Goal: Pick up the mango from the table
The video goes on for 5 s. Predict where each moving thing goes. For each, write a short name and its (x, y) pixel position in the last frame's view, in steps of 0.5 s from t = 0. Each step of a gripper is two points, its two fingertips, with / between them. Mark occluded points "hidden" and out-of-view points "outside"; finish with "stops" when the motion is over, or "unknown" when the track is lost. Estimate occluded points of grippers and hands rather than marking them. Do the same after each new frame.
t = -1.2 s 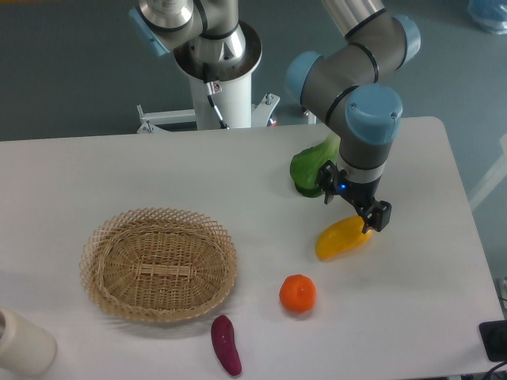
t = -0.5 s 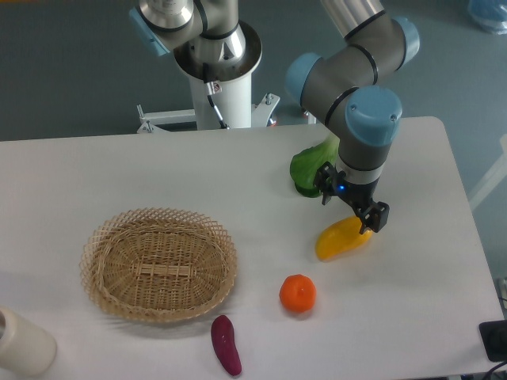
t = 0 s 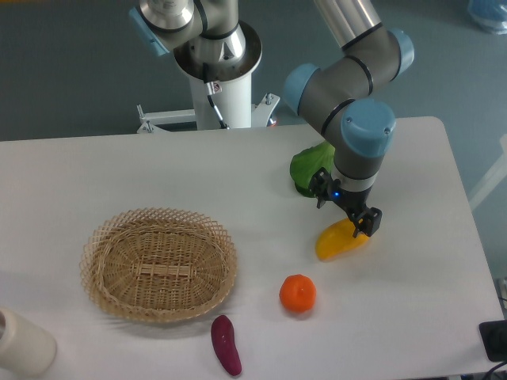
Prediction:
yellow mango: (343, 237) (343, 237) (343, 237) (343, 237) (343, 237) (342, 237) (349, 237) (357, 235) (354, 233) (348, 235) (344, 236)
gripper: (356, 233)/(322, 207) (353, 239)/(321, 212) (349, 242)/(318, 215) (351, 247)/(320, 221) (352, 250)/(321, 223) (349, 250)/(322, 227) (349, 250)/(330, 237) (364, 247)/(343, 234) (356, 245)/(333, 232) (351, 244)/(328, 230) (348, 250)/(324, 235)

